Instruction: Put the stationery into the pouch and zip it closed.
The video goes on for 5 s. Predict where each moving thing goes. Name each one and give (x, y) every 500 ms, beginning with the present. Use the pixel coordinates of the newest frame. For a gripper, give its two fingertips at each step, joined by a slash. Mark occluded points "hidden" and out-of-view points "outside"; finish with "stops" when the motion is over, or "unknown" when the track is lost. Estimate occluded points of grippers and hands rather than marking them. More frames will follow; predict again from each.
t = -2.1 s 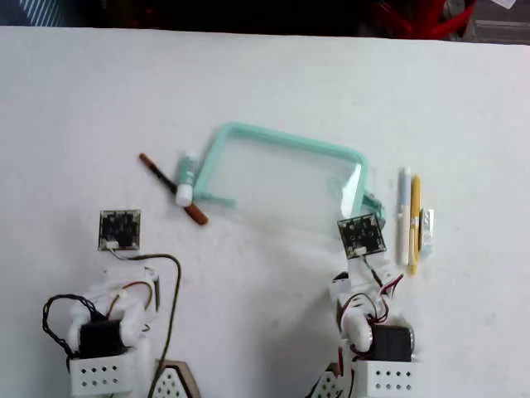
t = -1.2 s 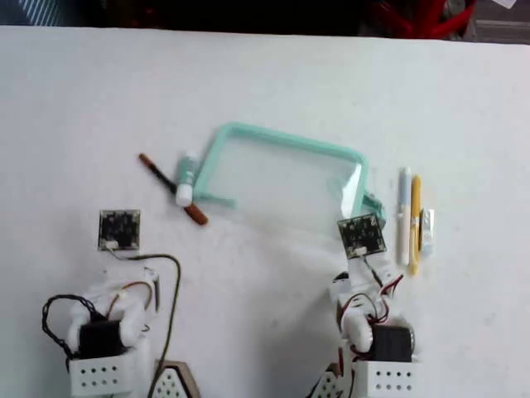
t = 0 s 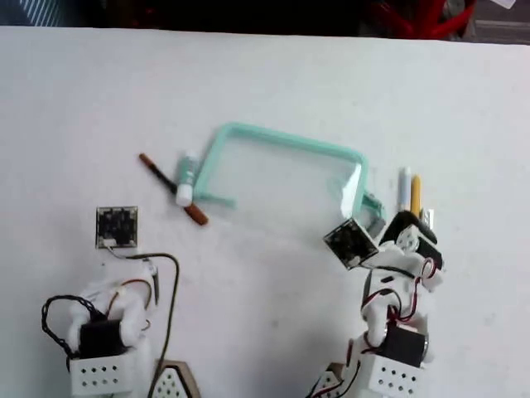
left gripper: (124, 233)/(129, 233) (124, 233)/(129, 233) (124, 233)/(129, 233) (124, 233)/(129, 233) (124, 233)/(129, 233) (124, 233)/(129, 233) (124, 233)/(129, 233) (124, 233)/(129, 233) (124, 233)/(129, 233) (124, 232)/(129, 232) (122, 219)/(127, 220)
right gripper: (402, 211)/(408, 211) (396, 208)/(413, 207) (389, 211)/(409, 220) (381, 212)/(402, 222) (375, 212)/(395, 222) (373, 212)/(393, 223) stops

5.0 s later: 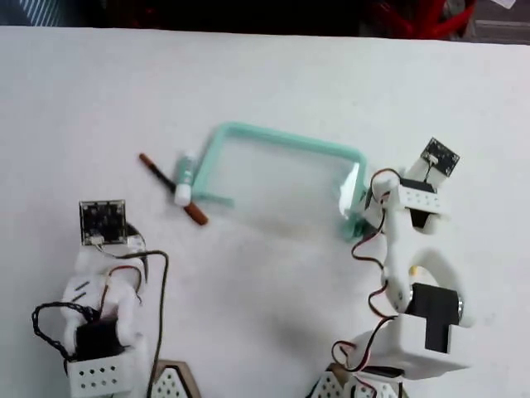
clear pouch with teal zipper: (278, 181) (278, 181) (278, 181) (277, 180) (277, 174) (275, 165) (270, 170) (269, 181) (272, 192) (277, 203) (284, 211)
teal and white glue stick: (185, 179) (185, 179) (185, 179) (184, 179) (184, 178) (194, 179) (203, 180) stops
left gripper: (121, 220)/(127, 221) (133, 205)/(138, 208) (143, 194)/(147, 197) (149, 196)/(153, 199) (183, 209)/(186, 211) (211, 215)/(231, 231) (238, 215)/(271, 248) (253, 216)/(284, 251) (259, 217)/(290, 253) (269, 222)/(298, 261) (276, 227)/(302, 265)
right gripper: (370, 211)/(389, 223) (371, 212)/(384, 220) (371, 213)/(379, 217) (372, 210)/(377, 213) (384, 192)/(389, 194) (385, 163)/(391, 164) (359, 140)/(367, 138) (313, 154)/(320, 150) (277, 178)/(284, 174) (268, 192)/(275, 188) (265, 197)/(271, 193)

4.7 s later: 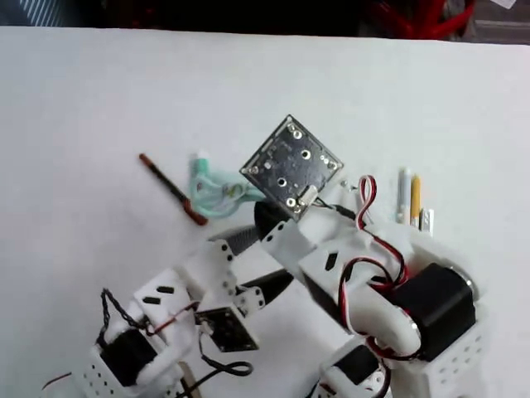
clear pouch with teal zipper: (279, 207) (288, 213) (296, 219) (290, 205) (280, 187) (274, 177) (273, 176) (270, 176) (265, 174) stops
left gripper: (273, 224)/(301, 265) (277, 229)/(302, 266) (281, 234)/(303, 267) (269, 218)/(287, 247) (253, 198)/(268, 222) (244, 187)/(258, 209) (244, 187)/(257, 209) (243, 187)/(256, 209) (236, 186)/(253, 207) (224, 184)/(246, 197) (226, 169)/(251, 174)
right gripper: (264, 198)/(271, 194) (265, 196)/(272, 192) (266, 194)/(272, 190) (277, 159)/(283, 156) (290, 116)/(297, 114) (316, 81)/(323, 78) (345, 70)/(352, 68) (356, 72)/(393, 63) (370, 110)/(437, 97) (386, 172)/(432, 170) (367, 200)/(409, 199)

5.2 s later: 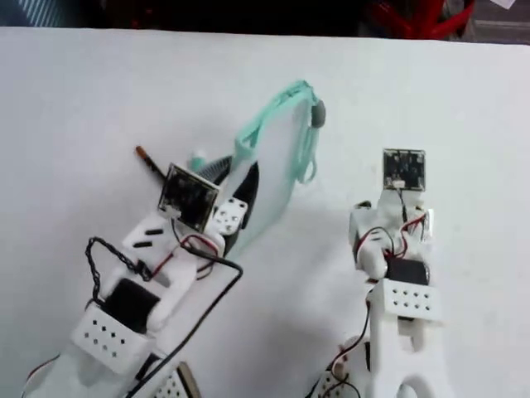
clear pouch with teal zipper: (267, 167) (254, 166) (255, 176) (266, 183) stops
left gripper: (234, 156)/(257, 161) (218, 156)/(242, 159) (216, 182)/(241, 187) (225, 198)/(249, 204) stops
right gripper: (368, 201)/(410, 201) (384, 199)/(422, 202) (391, 192)/(424, 195) (394, 187)/(423, 191) (398, 193)/(421, 197) (395, 194)/(415, 198) (393, 195)/(411, 198) (393, 195)/(409, 198) (394, 195)/(411, 198) (393, 195)/(407, 198) (394, 194)/(405, 197)

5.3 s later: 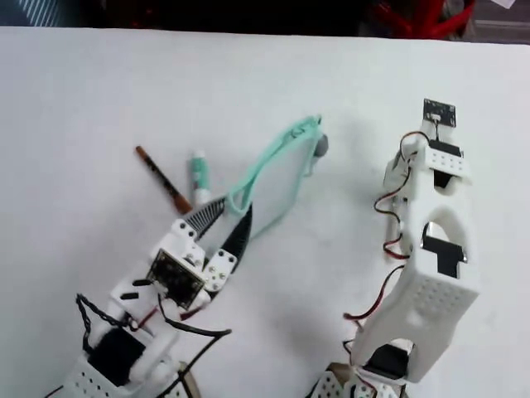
white and pale blue pen: (396, 214) (395, 214) (400, 201) (405, 186) (411, 170) (412, 148) (418, 131) (428, 123) (406, 132) (395, 143) (336, 125)
right gripper: (395, 194)/(404, 196) (395, 193)/(403, 195) (399, 180)/(408, 182) (405, 163)/(414, 165) (410, 147)/(420, 148) (412, 123)/(422, 124) (419, 101)/(431, 103) (429, 88)/(445, 93) (401, 105)/(419, 108) (386, 126)/(406, 127) (323, 108)/(344, 104)

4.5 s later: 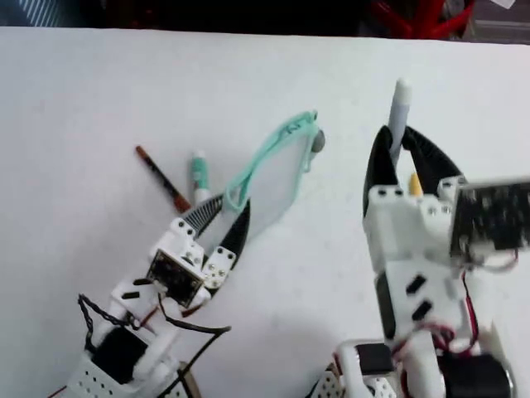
white and pale blue pen: (395, 143) (336, 125) (273, 103) (249, 93) (243, 107) (232, 119) (220, 115) (226, 134) hidden hidden hidden
left gripper: (225, 194)/(249, 199) (225, 194)/(249, 199) (226, 194)/(254, 202) (226, 195)/(258, 204) (225, 195)/(258, 205) (224, 196)/(258, 206) (224, 196)/(258, 206) (219, 193)/(254, 201) stops
right gripper: (386, 126)/(406, 127) (323, 108)/(344, 104) (258, 85)/(279, 78) (233, 75)/(255, 66) (227, 91)/(248, 81) (215, 106)/(234, 95) (204, 105)/(222, 95) (211, 123)/(229, 113) (229, 130)/(260, 111) (237, 129)/(276, 104) (251, 124)/(292, 101)

